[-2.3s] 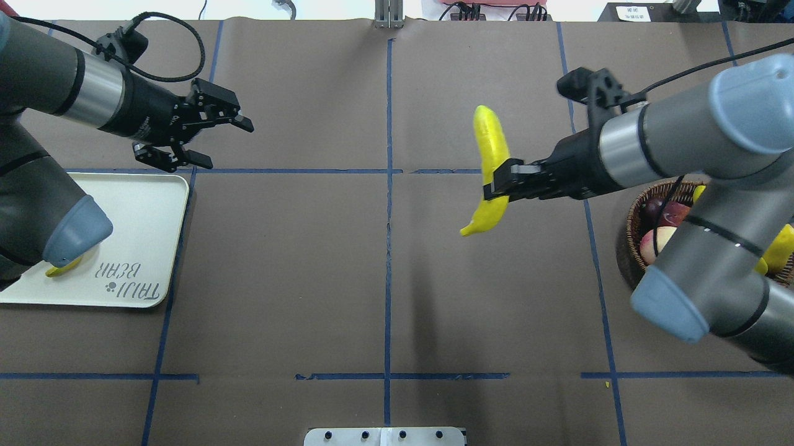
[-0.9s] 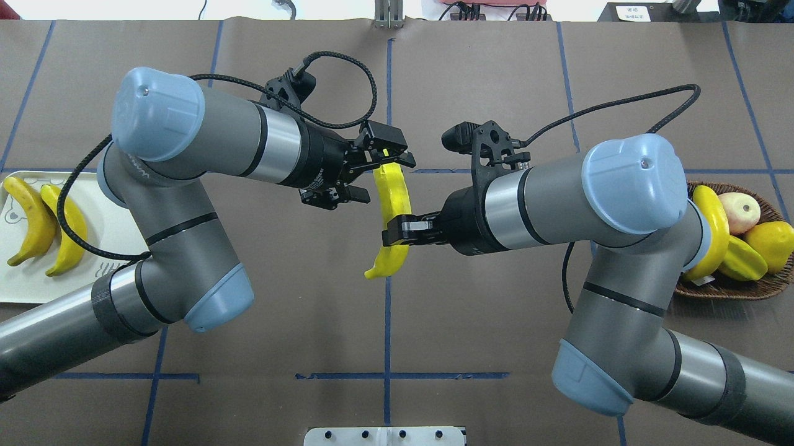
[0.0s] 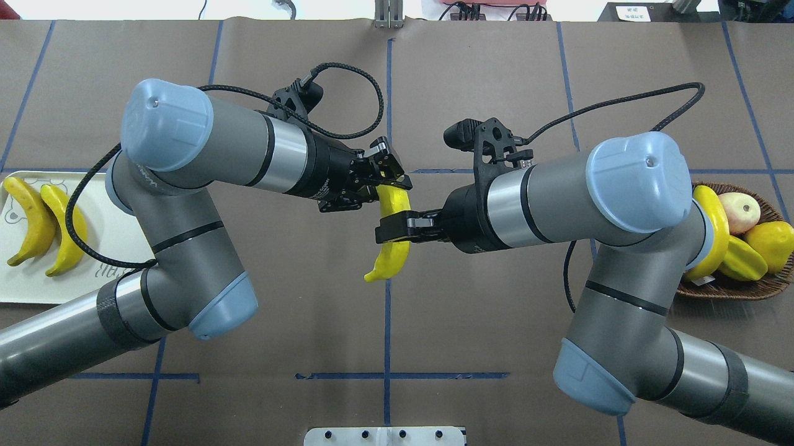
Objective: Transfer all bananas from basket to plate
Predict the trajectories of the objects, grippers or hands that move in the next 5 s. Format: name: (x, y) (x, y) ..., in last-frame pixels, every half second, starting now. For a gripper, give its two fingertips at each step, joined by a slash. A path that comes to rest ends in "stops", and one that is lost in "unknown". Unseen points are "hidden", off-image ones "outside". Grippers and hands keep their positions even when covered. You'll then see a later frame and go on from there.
yellow banana: (392, 229) (291, 216) (191, 202) (111, 219) (108, 229) stops
robot's left gripper: (394, 196)/(409, 185) (348, 170)/(362, 159) (210, 173)/(225, 166) (115, 195)/(132, 191) (86, 202)/(122, 194) (95, 195)/(143, 183) (133, 173)/(179, 154) (156, 167)/(204, 145) (168, 173)/(215, 152) (175, 174)/(222, 152) (177, 175)/(224, 154)
robot's right gripper: (378, 236)/(413, 235) (406, 230)/(457, 231) (479, 200)/(534, 207) (509, 198)/(566, 199) (529, 192)/(585, 190) (622, 184)/(677, 174) (698, 193)/(754, 192) (709, 199)/(756, 210) (705, 225)/(751, 235) (700, 239)/(746, 248) (700, 243)/(737, 250)

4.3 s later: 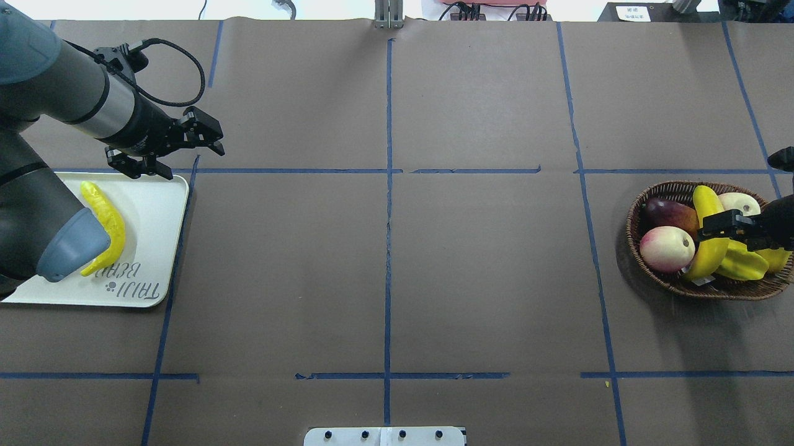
smooth yellow banana: (711, 232) (711, 232) (712, 232) (715, 229) (758, 202) (748, 149) (632, 135) (473, 159) (407, 192) (385, 202) (382, 204)
robot's left gripper: (173, 174)/(221, 152) (176, 175)/(223, 153) (177, 175)/(224, 154) (177, 175)/(224, 154) (175, 176)/(222, 155) (176, 177)/(223, 155) (183, 177)/(231, 156) (220, 184)/(265, 161) (276, 189)/(313, 154) (343, 183)/(378, 142) (366, 178)/(402, 139)
robot's right gripper: (699, 236)/(746, 245) (700, 241)/(744, 249) (699, 244)/(735, 251) (708, 245)/(726, 248) (755, 218)/(774, 221) (787, 162)/outside (609, 137)/(629, 135) (467, 175)/(484, 175) (399, 217)/(417, 218) (378, 226)/(397, 226) (376, 226)/(394, 226)

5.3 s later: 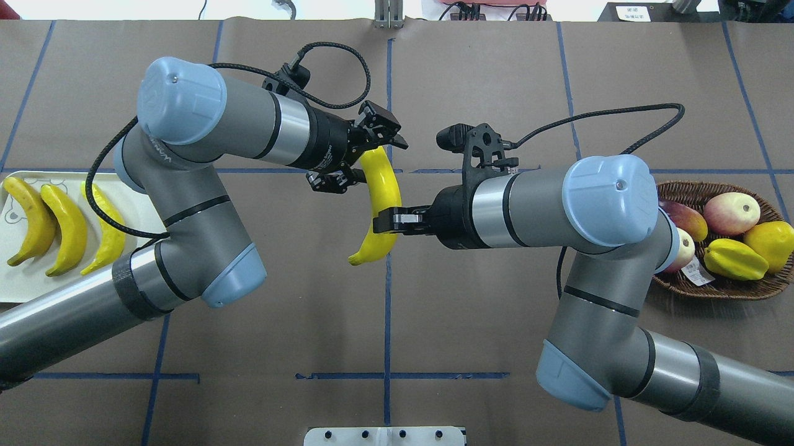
smooth yellow banana: (381, 206) (341, 203) (301, 201) (261, 199) (195, 203) (126, 208) (126, 213) (137, 218) (145, 222) stops
robot's left gripper: (372, 180)/(405, 144) (384, 174)/(398, 158) (378, 170)/(392, 155) (283, 169)/(298, 159) (161, 175)/(176, 167) (123, 178)/(140, 171) (129, 185)/(147, 178) (120, 197)/(163, 182) (100, 186)/(146, 174) outside/(27, 157) outside
robot's right gripper: (375, 225)/(394, 226) (375, 224)/(395, 225) (370, 218)/(418, 221) (435, 183)/(486, 190) (503, 171)/(555, 170) (518, 173)/(571, 169) (525, 173)/(578, 169) (546, 170)/(599, 168) (640, 144)/(695, 135) outside outside

